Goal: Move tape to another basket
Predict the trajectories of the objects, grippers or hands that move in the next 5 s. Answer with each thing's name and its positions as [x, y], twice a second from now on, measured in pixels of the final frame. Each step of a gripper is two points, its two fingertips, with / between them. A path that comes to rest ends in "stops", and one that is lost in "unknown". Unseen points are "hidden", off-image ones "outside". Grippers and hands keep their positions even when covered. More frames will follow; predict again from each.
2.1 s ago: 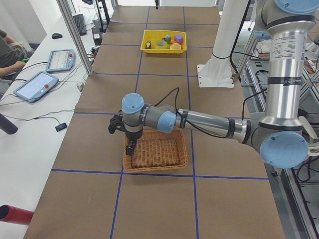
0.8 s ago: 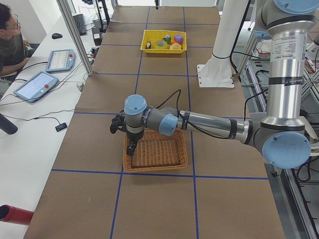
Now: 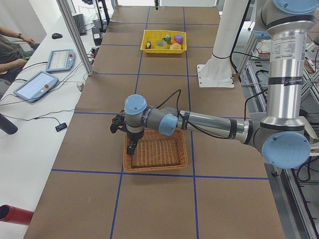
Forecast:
yellow tape roll: [161, 44] [161, 44] [161, 44] [161, 44] [161, 44] [161, 44] [161, 44] [161, 44] [161, 41] [162, 37] [163, 33]
robot's right gripper: [156, 11]/[155, 7] [157, 14]/[155, 10] [160, 18]/[157, 15] [159, 28]/[154, 25] [159, 38]/[154, 35] [161, 42]/[156, 39] [161, 44]/[157, 42] [160, 44]/[158, 44] [156, 39]/[155, 39] [157, 37]/[156, 37] [161, 34]/[160, 35]

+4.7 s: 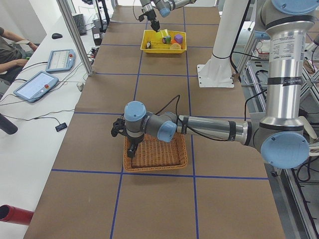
yellow tape roll: [162, 34] [164, 33] [165, 37] [165, 46] [169, 47] [171, 48] [172, 48] [173, 49] [174, 48] stops
robot's left gripper: [133, 156]/[139, 141] [132, 153]/[138, 139] [131, 152]/[138, 137] [131, 151]/[138, 137] [131, 147]/[138, 133] [132, 141]/[138, 127] [137, 122]/[141, 107] [144, 102]/[147, 87] [153, 83]/[154, 68] [161, 65]/[160, 51] [168, 53]/[165, 39]
robot's right gripper: [159, 36]/[158, 36] [162, 35]/[161, 35] [161, 38]/[160, 39] [162, 46]/[161, 47] [165, 48]/[164, 49] [170, 53]/[169, 54] [171, 53]/[170, 54] [172, 52]/[172, 54] [174, 53]/[174, 54] [175, 51]/[175, 53] [175, 50]/[175, 53]

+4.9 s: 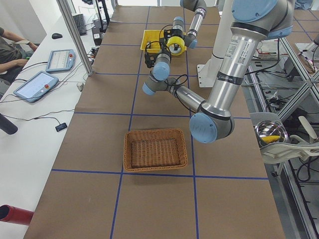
yellow tape roll: [175, 46] [175, 47] [175, 48] [174, 48] [174, 48] [174, 48] [172, 49] [161, 56] [150, 63] [139, 84] [133, 113]
robot's left gripper: [166, 55]/[164, 41] [170, 51]/[168, 38] [171, 50]/[169, 37] [171, 49]/[169, 38] [172, 48]/[170, 38] [172, 45]/[171, 41] [172, 45]/[172, 42] [170, 46]/[169, 43] [154, 57]/[154, 53] [137, 75]/[137, 72] [132, 108]/[132, 105]
robot's right gripper: [175, 50]/[175, 53] [175, 51]/[175, 53] [174, 53]/[174, 55] [173, 53]/[173, 56] [173, 53]/[173, 56] [173, 53]/[173, 56] [171, 48]/[172, 57] [166, 41]/[165, 51] [156, 41]/[153, 47] [150, 36]/[148, 37] [148, 26]/[147, 25]

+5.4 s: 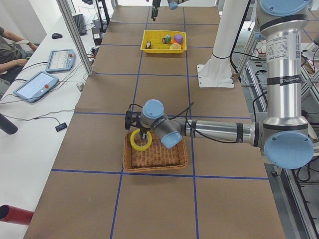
yellow tape roll: [141, 140] [146, 145] [150, 149] stops
robot's left gripper: [141, 133]/[141, 129] [149, 137]/[149, 134] [150, 143]/[149, 140] [147, 143]/[147, 140] [148, 142]/[148, 139] [148, 143]/[148, 137] [144, 138]/[145, 125] [136, 146]/[140, 132] [136, 162]/[139, 146] [137, 165]/[140, 148] [136, 165]/[140, 148]
robot's right gripper: [153, 22]/[151, 20] [155, 19]/[154, 16] [155, 15]/[154, 11] [156, 15]/[154, 11] [156, 15]/[154, 11] [156, 15]/[154, 11] [153, 13]/[152, 9] [153, 8]/[151, 4] [155, 7]/[153, 3] stops

